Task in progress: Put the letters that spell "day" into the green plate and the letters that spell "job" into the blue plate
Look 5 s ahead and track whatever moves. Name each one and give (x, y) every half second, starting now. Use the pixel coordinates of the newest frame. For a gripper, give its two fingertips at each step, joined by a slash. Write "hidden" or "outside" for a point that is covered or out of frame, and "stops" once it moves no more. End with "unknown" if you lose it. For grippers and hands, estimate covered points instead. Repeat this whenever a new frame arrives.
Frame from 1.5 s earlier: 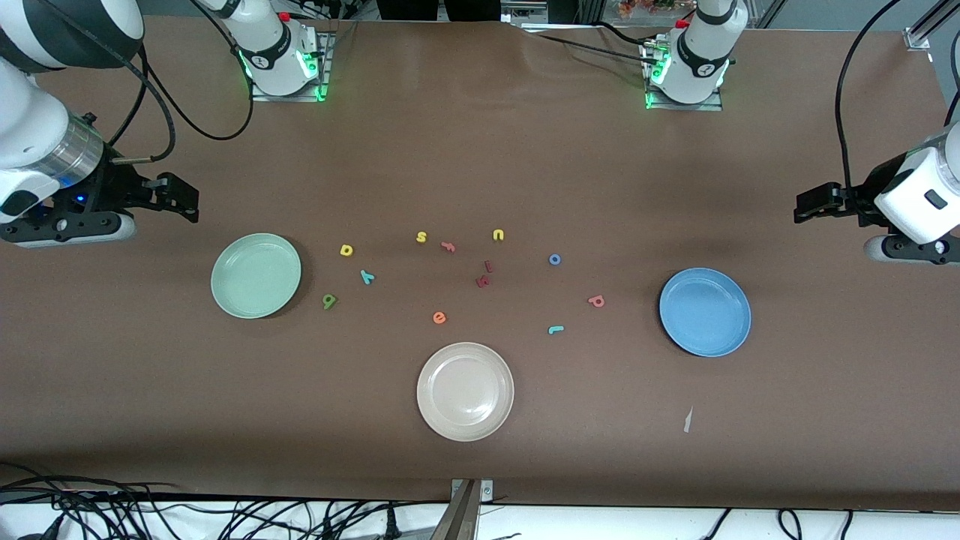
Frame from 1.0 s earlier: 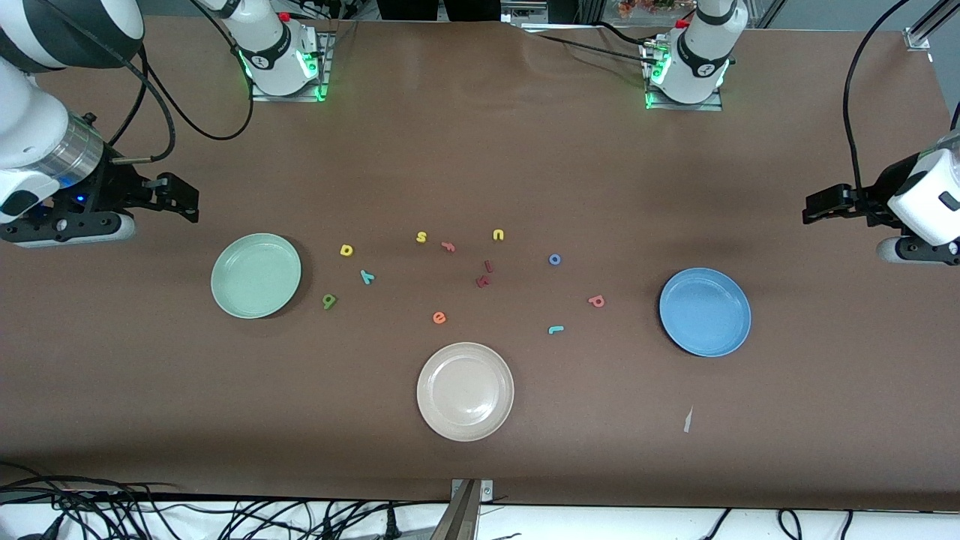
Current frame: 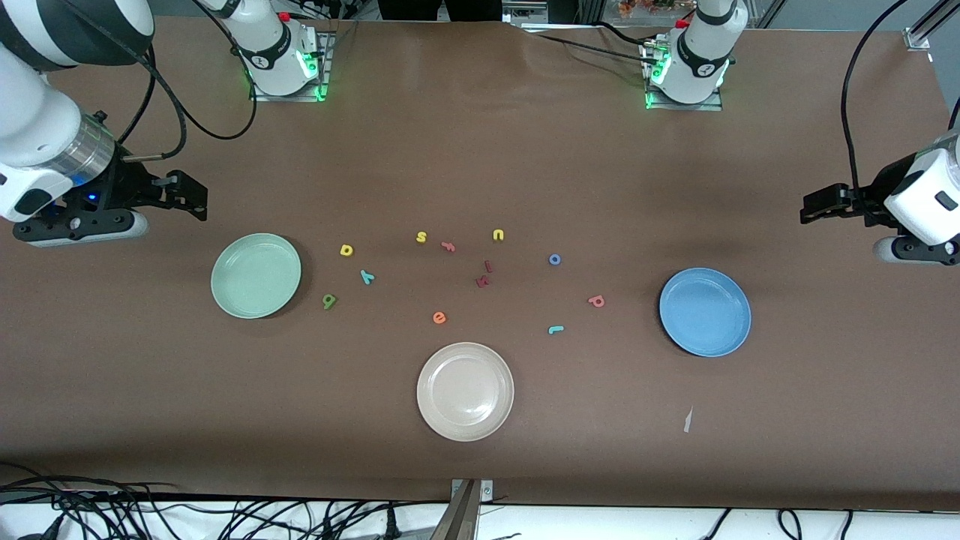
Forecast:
robot's left gripper: (802, 217)/(860, 220) (802, 217)/(860, 220) (802, 217)/(861, 220) (802, 217)/(861, 220) (802, 217)/(861, 220) (802, 217)/(861, 220) (802, 217)/(861, 220) (802, 217)/(861, 220) (802, 217)/(861, 220) (801, 218)/(859, 220) (769, 225)/(823, 230)
robot's right gripper: (143, 223)/(203, 216) (144, 223)/(204, 216) (144, 223)/(204, 216) (145, 222)/(205, 216) (146, 222)/(205, 215) (146, 222)/(205, 215) (146, 222)/(205, 215) (146, 222)/(205, 215) (146, 222)/(205, 215) (154, 221)/(212, 214) (163, 224)/(219, 216)

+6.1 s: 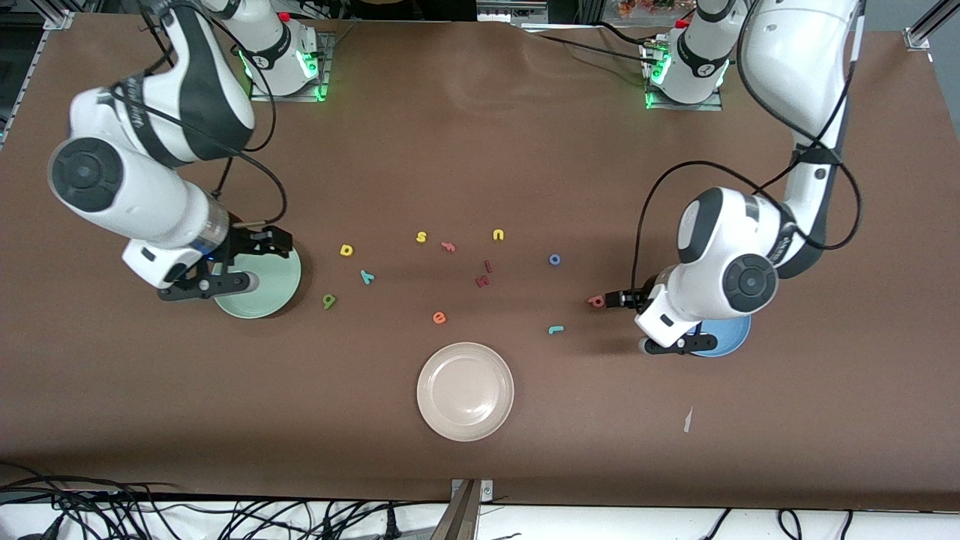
red letter b: (595, 300) hidden hidden hidden hidden hidden hidden hidden hidden (710, 330) (710, 330)
robot's left gripper: (611, 302)/(653, 299) (583, 311)/(622, 306) (583, 307)/(618, 301) (575, 304)/(607, 298) (582, 303)/(598, 300) (585, 303)/(601, 301) (635, 314)/(652, 314) (701, 320)/(725, 324) (651, 305)/(691, 307) (578, 281)/(617, 284) (548, 259)/(585, 263)
robot's right gripper: (237, 261)/(287, 254) (267, 280)/(311, 276) (283, 275)/(323, 274) (296, 282)/(331, 293) (307, 292)/(341, 305) (309, 295)/(340, 308) (318, 296)/(344, 306) (327, 300)/(339, 304) (325, 302)/(336, 305) (287, 297)/(299, 299) (239, 280)/(261, 284)

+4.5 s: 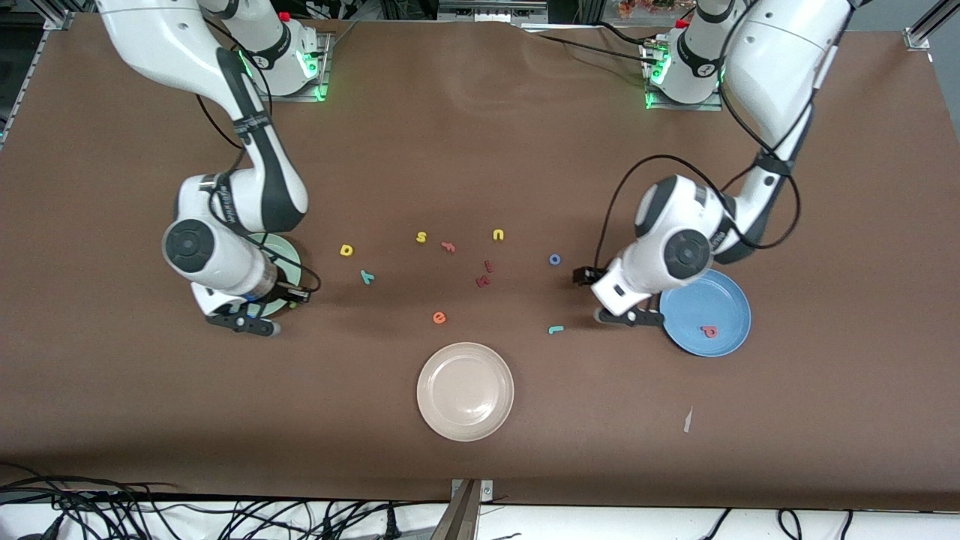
blue letter o: (555, 260) hidden hidden hidden hidden hidden hidden hidden hidden hidden (690, 318)
robot's left gripper: (581, 282)/(620, 285) (548, 260)/(585, 263) (543, 253)/(577, 256) (542, 254)/(571, 257) (545, 259)/(565, 260) (548, 261)/(562, 262) (557, 264)/(568, 265) (636, 296)/(649, 299) (693, 306)/(713, 314) (650, 313)/(691, 321) (583, 318)/(624, 316)
robot's right gripper: (289, 297)/(301, 300) (240, 281)/(260, 284) (253, 280)/(292, 283) (310, 278)/(350, 272) (347, 276)/(385, 268) (347, 276)/(384, 266) (353, 277)/(380, 269) (358, 277)/(377, 271) (365, 276)/(370, 274) (349, 277)/(353, 276) (263, 274)/(268, 272)

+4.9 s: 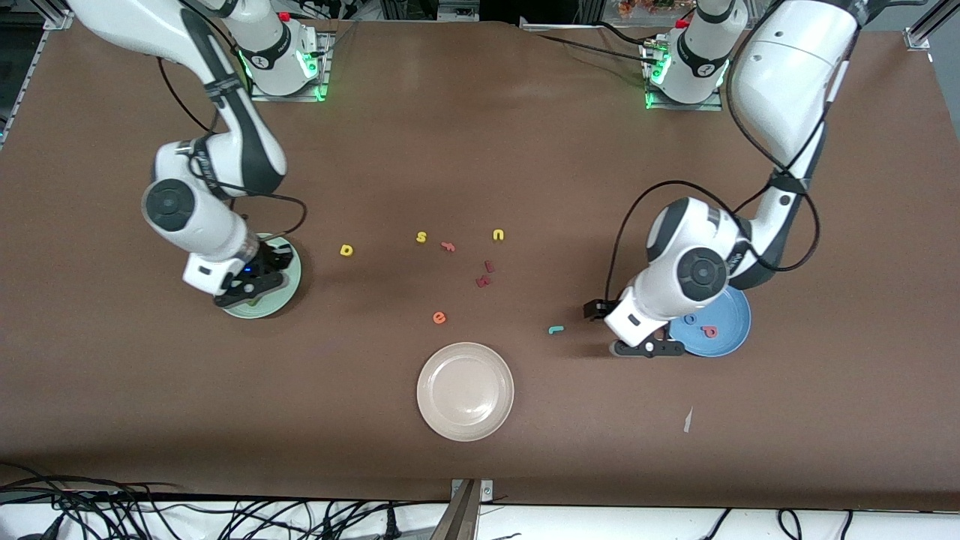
yellow looped letter: (346, 251) (346, 251) (346, 251) (346, 251) (346, 251) (346, 251) (346, 251) (346, 251) (346, 251) (324, 254) (278, 262)
teal letter j: (555, 328) hidden hidden hidden hidden hidden hidden hidden hidden (691, 328) (691, 328)
robot's left gripper: (591, 317)/(632, 317) (561, 336)/(601, 328) (546, 338)/(585, 330) (534, 331)/(571, 325) (537, 331)/(567, 326) (543, 330)/(558, 327) (564, 329)/(579, 328) (656, 322)/(674, 325) (686, 319)/(709, 325) (691, 319)/(737, 329) (724, 305)/(775, 312)
robot's right gripper: (273, 276)/(278, 274) (235, 270)/(257, 262) (268, 261)/(293, 259) (314, 251)/(337, 256) (334, 248)/(356, 253) (336, 246)/(358, 250) (338, 246)/(358, 249) (340, 247)/(356, 249) (342, 248)/(353, 249) (333, 251)/(344, 252) (259, 260)/(271, 260)

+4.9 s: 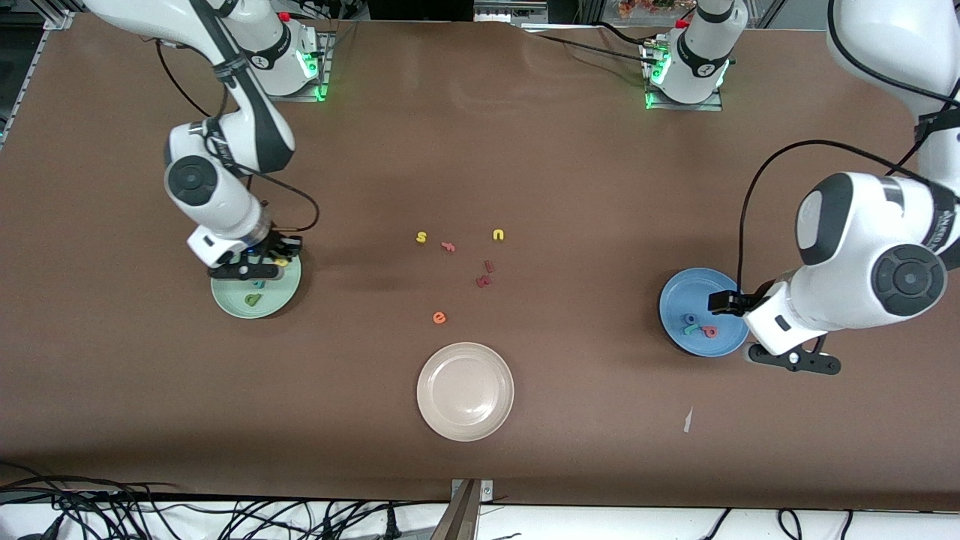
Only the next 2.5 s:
yellow looped letter: (281, 260) (274, 268) (267, 276) stops
robot's left gripper: (714, 309)/(764, 317) (755, 297)/(810, 302) (771, 242)/(828, 246) (785, 211)/(843, 214) stops
robot's right gripper: (276, 259)/(288, 259) (242, 263)/(272, 262) (214, 266)/(260, 267) (171, 254)/(224, 256) (146, 229)/(203, 232) (159, 228)/(215, 229)

